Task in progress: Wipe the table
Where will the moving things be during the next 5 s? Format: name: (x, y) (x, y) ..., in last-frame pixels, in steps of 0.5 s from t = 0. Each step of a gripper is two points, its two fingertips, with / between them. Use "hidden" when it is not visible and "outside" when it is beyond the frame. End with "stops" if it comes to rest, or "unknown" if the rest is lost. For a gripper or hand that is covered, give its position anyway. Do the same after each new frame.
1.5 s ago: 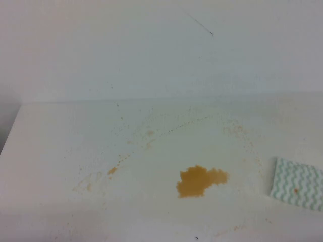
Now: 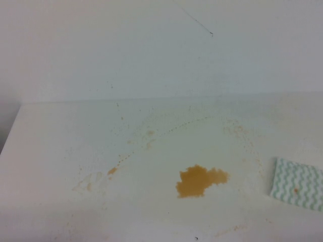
green and white wavy cloth: (299, 184) (299, 184) (299, 184) (299, 184) (299, 184) (299, 184) (301, 183) (304, 181) (272, 176) (230, 171) (191, 173)
black robot gripper: outside outside outside outside outside (292, 195)/(322, 189) (289, 198)/(320, 191) (298, 194)/(310, 191) (267, 189)/(275, 187) (226, 185)/(233, 182) (187, 188)/(194, 184)

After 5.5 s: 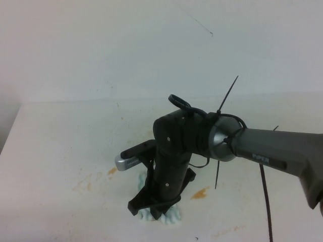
green and white wavy cloth: (158, 200) (219, 199) (255, 175) (255, 169) (254, 163) (282, 158) (283, 160) stops
black robot gripper: (156, 219)/(164, 214) (218, 216)/(227, 212) (251, 189)/(259, 184) (255, 184)/(262, 179) (258, 178)/(266, 174) (284, 171)/(294, 166) (281, 165)/(302, 159) (293, 94)/(318, 92) outside outside outside

